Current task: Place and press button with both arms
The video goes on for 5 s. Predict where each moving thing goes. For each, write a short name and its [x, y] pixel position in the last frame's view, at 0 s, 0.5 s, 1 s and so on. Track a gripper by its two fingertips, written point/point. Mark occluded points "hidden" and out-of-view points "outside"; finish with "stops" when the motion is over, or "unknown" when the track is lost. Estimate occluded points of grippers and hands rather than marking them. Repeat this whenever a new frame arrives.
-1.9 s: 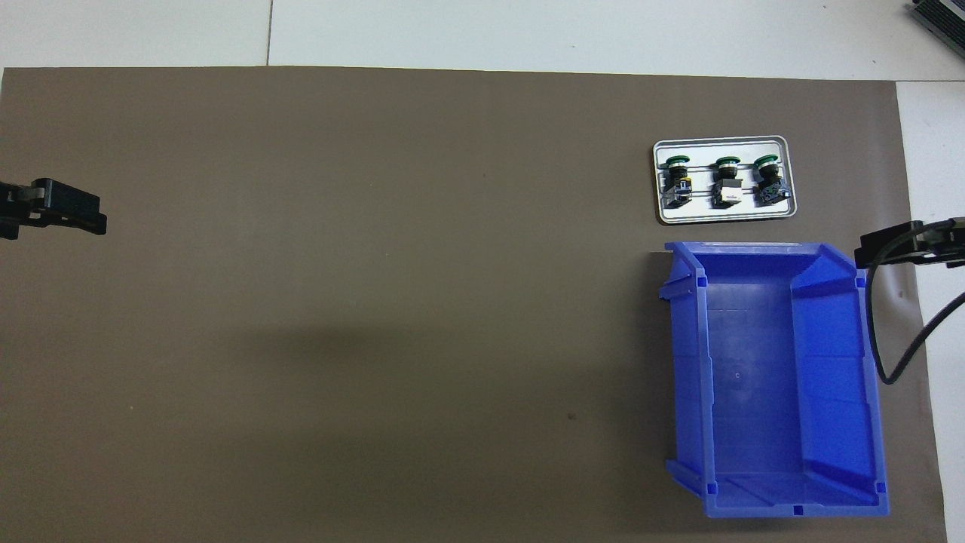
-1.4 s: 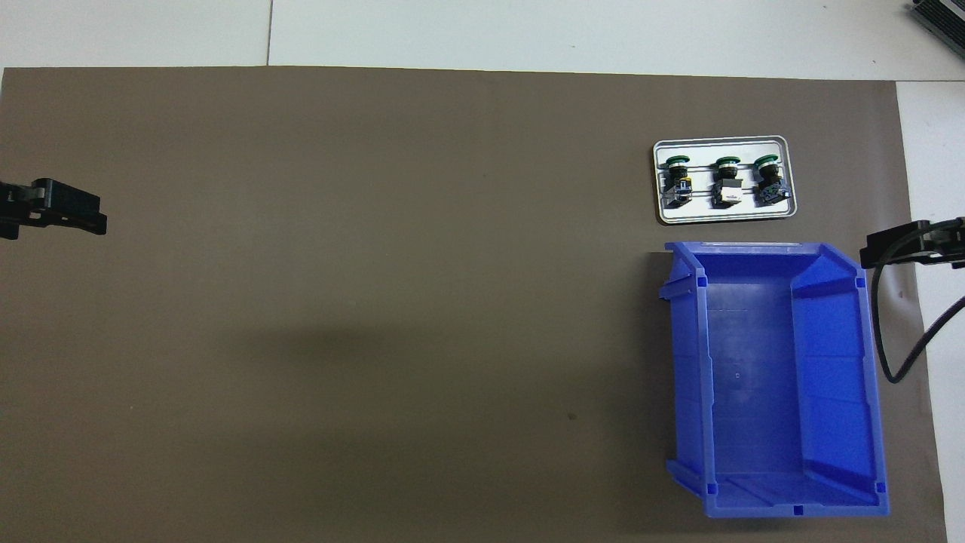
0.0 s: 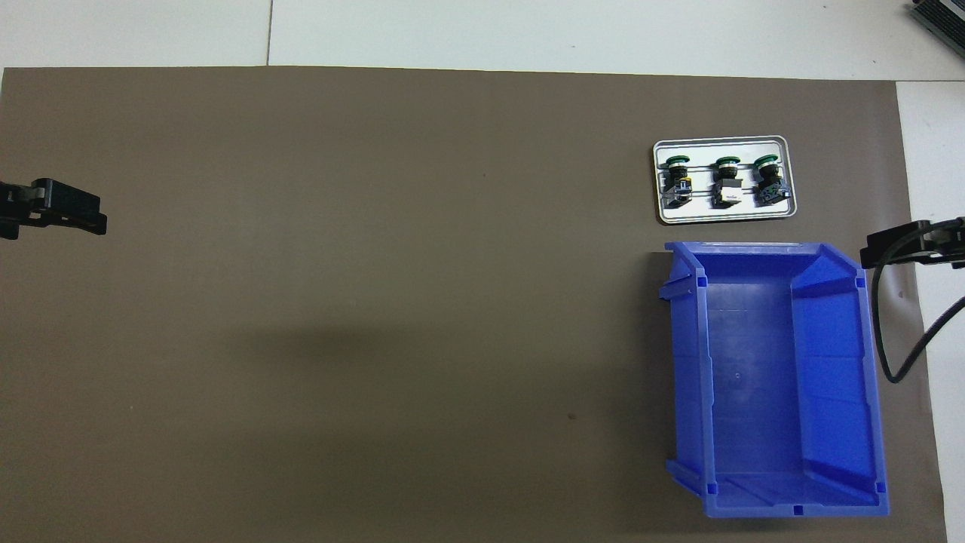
green-capped push button: [727, 181] [727, 181] [727, 181] [727, 181] [727, 181] [727, 181] [727, 181] [725, 181] [744, 156] [722, 150] hidden
robot's right gripper: [954, 258]/[869, 259] [954, 258]/[869, 259] [951, 251]/[866, 251] [879, 208]/[807, 207] [804, 173]/[748, 167] [769, 175]/[718, 172] [748, 183]/[707, 184] [739, 185]/[717, 186] [751, 166]/[728, 166] [751, 155]/[724, 152] [597, 195]/[572, 182]

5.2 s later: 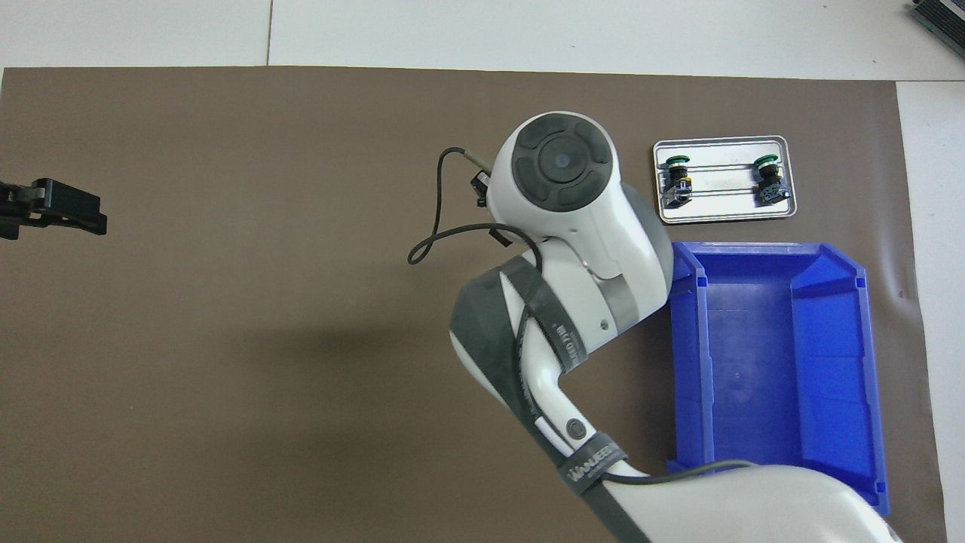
green-capped push button: hidden hidden [402, 291] [392, 305] [392, 312] [392, 312] [392, 312] [392, 312] hidden hidden hidden
robot's left gripper: [95, 223]/[12, 228] [104, 223]/[21, 227] [93, 219]/[9, 225] [103, 196]/[23, 184] [166, 224]/[101, 184] [249, 263]/[207, 208] [302, 288]/[277, 230] [378, 302]/[361, 245] [407, 309]/[395, 257] [403, 321]/[390, 271] [404, 332]/[392, 286]
robot's right gripper: [531, 229]/[509, 211] [433, 307]/[421, 284] [401, 308]/[392, 285] [391, 322]/[383, 299] [397, 330]/[387, 301] [426, 308]/[406, 259] [561, 246]/[520, 200] [702, 196]/[646, 168] [827, 206]/[758, 189] [942, 249]/[856, 232] outside/[884, 240]

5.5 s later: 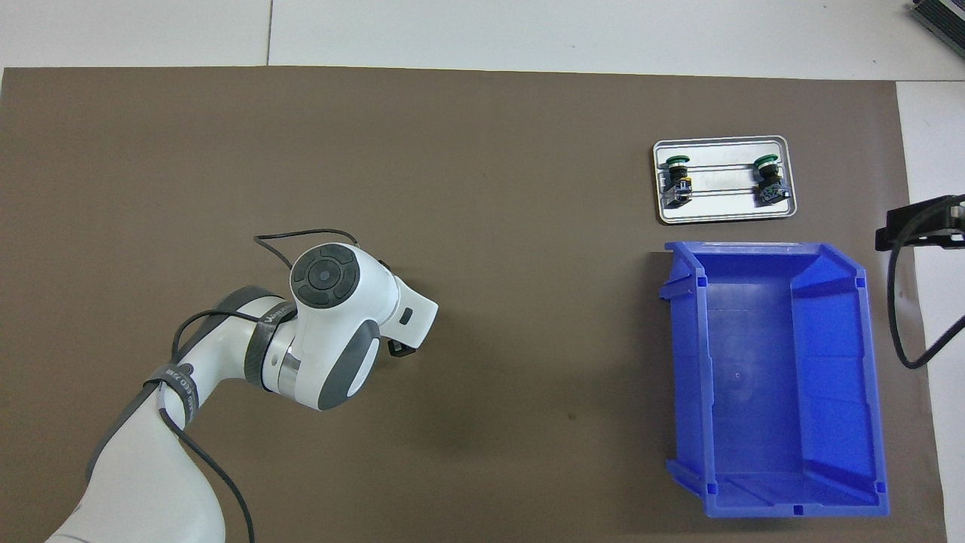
green-capped push button: hidden hidden hidden hidden hidden hidden [394, 264] [366, 251] [345, 245] [322, 232] [332, 232]
robot's left gripper: [409, 334]/[395, 290] [417, 337]/[403, 293] [414, 334]/[403, 299] [413, 330]/[404, 303] [412, 322]/[406, 302] [406, 312]/[401, 294] [403, 278]/[396, 261] [378, 258]/[372, 242] [358, 250]/[353, 234] [331, 239]/[327, 220] [336, 239]/[332, 219]
robot's right gripper: outside/[883, 240] outside/[882, 242] [961, 253]/[870, 244] [957, 251]/[867, 248] [951, 255]/[863, 252] [945, 255]/[856, 253] stops

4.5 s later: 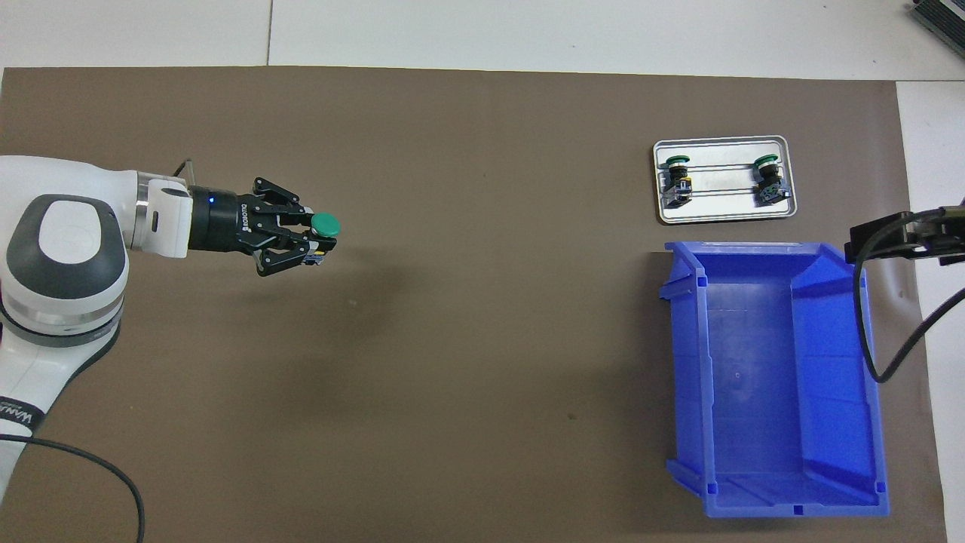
green-capped push button: [321, 232] [331, 232] [341, 231] [354, 260] [354, 274] [363, 298] [361, 312] [357, 323] [354, 334] [356, 341] [356, 344]
robot's left gripper: [332, 239]/[328, 221] [335, 239]/[332, 219] [350, 230]/[345, 211] [364, 261]/[359, 242] [364, 278]/[360, 259] [373, 304]/[370, 285] [376, 316]/[372, 293] [374, 328]/[368, 287] [370, 333]/[362, 280] [372, 350]/[365, 298] [373, 368]/[366, 315]

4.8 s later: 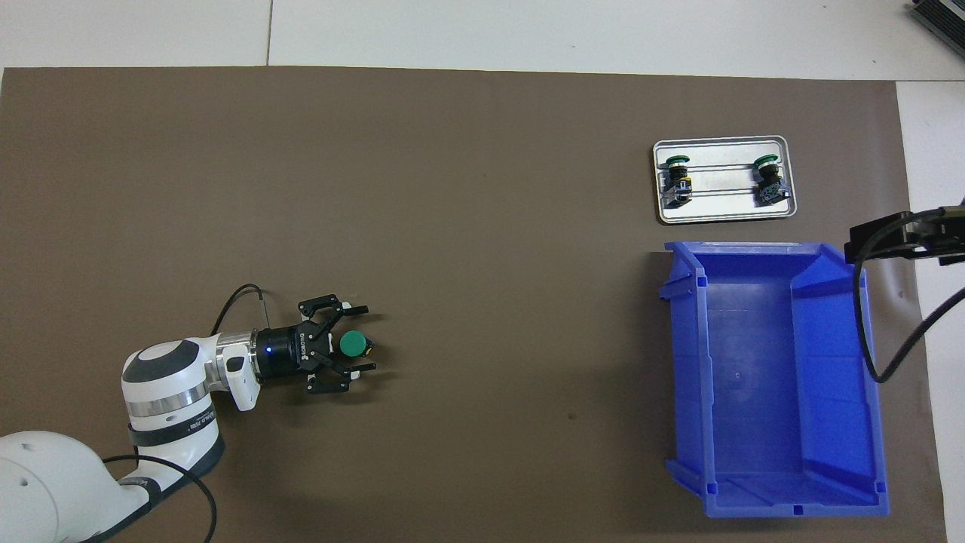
robot's left gripper: [373, 360]/[366, 308] [373, 369]/[366, 316] [365, 357]/[359, 300] [298, 245]/[290, 191] [145, 183]/[117, 126] [153, 213]/[84, 176] [303, 270]/[241, 262] [336, 304]/[336, 303] [342, 327]/[341, 326] [351, 331]/[350, 331] [352, 326]/[351, 326]

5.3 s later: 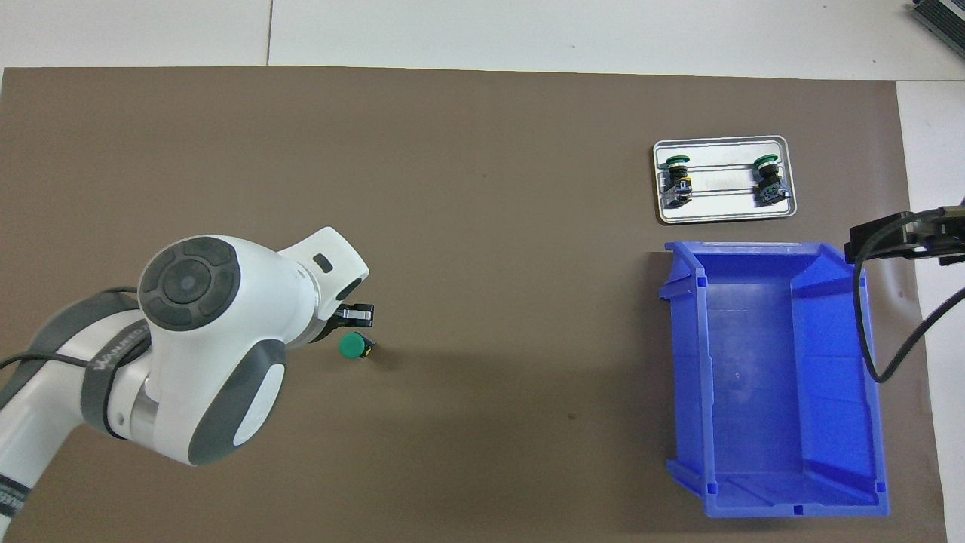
robot's left gripper: [343, 315]/[342, 315] [164, 246]/[151, 246] [78, 243]/[1, 237] [127, 246]/[43, 236] [144, 232]/[61, 231] [140, 253]/[59, 249] [126, 240]/[45, 234] [129, 224]/[48, 217] [117, 221]/[32, 213] [103, 239]/[15, 231] [106, 233]/[18, 234]
robot's right gripper: [941, 255]/[852, 254] [941, 255]/[852, 254] [941, 255]/[852, 254] [941, 255]/[852, 254] [944, 254]/[855, 252] [786, 243]/[705, 239] [504, 305]/[459, 293] [385, 350]/[384, 350] [377, 351]/[348, 341] [388, 339]/[335, 322] [388, 349]/[338, 329]

